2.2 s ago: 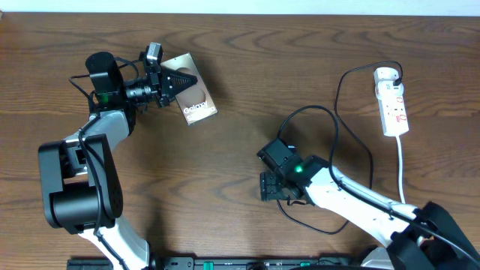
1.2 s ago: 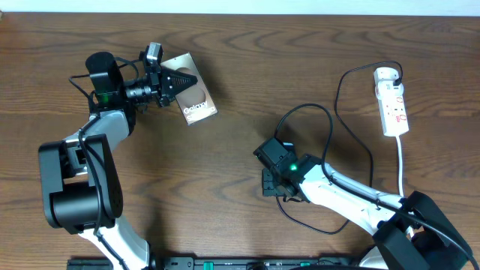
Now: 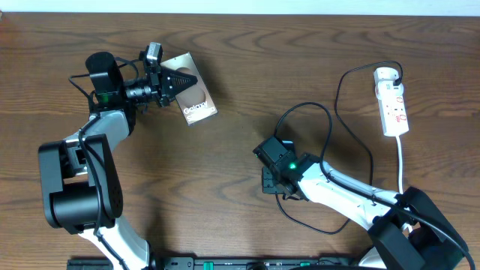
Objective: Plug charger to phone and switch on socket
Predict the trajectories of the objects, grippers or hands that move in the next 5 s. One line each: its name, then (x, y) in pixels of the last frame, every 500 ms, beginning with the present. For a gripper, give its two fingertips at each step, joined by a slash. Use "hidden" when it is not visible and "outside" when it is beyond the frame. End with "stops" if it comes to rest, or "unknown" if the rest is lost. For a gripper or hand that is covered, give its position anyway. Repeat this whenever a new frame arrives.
Galaxy smartphone: (189, 89) (189, 89) (189, 89) (181, 88) (167, 86) (165, 85) (158, 80) (155, 77) (154, 73) (156, 69) (160, 66)
black charger cable: (369, 152) (369, 152) (365, 152) (353, 158) (335, 165) (324, 160) (318, 157) stops
robot's left gripper: (195, 79)/(195, 78) (195, 79)/(195, 78) (195, 79)/(195, 78) (190, 78)/(190, 77) (172, 75)/(172, 74) (172, 75)/(172, 74) (161, 66)/(161, 66) (160, 66)/(160, 66) (158, 62)/(158, 61) (167, 55)/(166, 55) (168, 52)/(168, 51)
robot's right gripper: (273, 182)/(280, 182) (276, 183)/(276, 183) (277, 184)/(277, 184) (234, 146)/(234, 146) (220, 151)/(220, 151) (201, 137)/(201, 137) (201, 116)/(201, 116) (202, 121)/(202, 121) (202, 121)/(202, 121) (197, 117)/(197, 117) (199, 114)/(199, 114)

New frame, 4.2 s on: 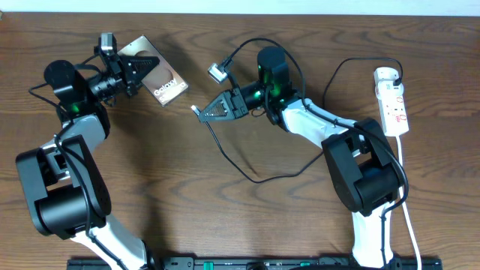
Galaxy smartphone: (154, 71) (158, 68) (162, 65) (164, 64) (166, 68) (161, 63) (161, 65) (166, 65) (168, 65) stops
robot's left gripper: (158, 59)/(158, 59) (168, 52)/(168, 52) (168, 53)/(168, 52) (168, 52)/(168, 51) (170, 56)/(169, 56) (164, 52)/(164, 51) (165, 53)/(165, 53) (171, 54)/(171, 54) (173, 54)/(173, 54) stops
robot's right gripper: (199, 117)/(199, 117) (197, 117)/(197, 117) (199, 113)/(199, 113) (199, 113)/(199, 113) (199, 113)/(199, 113) (201, 110)/(201, 110) stops

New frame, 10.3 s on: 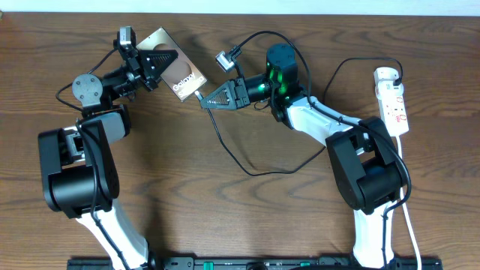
robot's left gripper: (176, 53)/(176, 52) (176, 53)/(176, 52) (177, 53)/(177, 53) (180, 55)/(180, 54) (182, 59)/(182, 59) (183, 59)/(183, 59) (172, 54)/(172, 53) (174, 54)/(174, 54) (180, 55)/(180, 55) stops

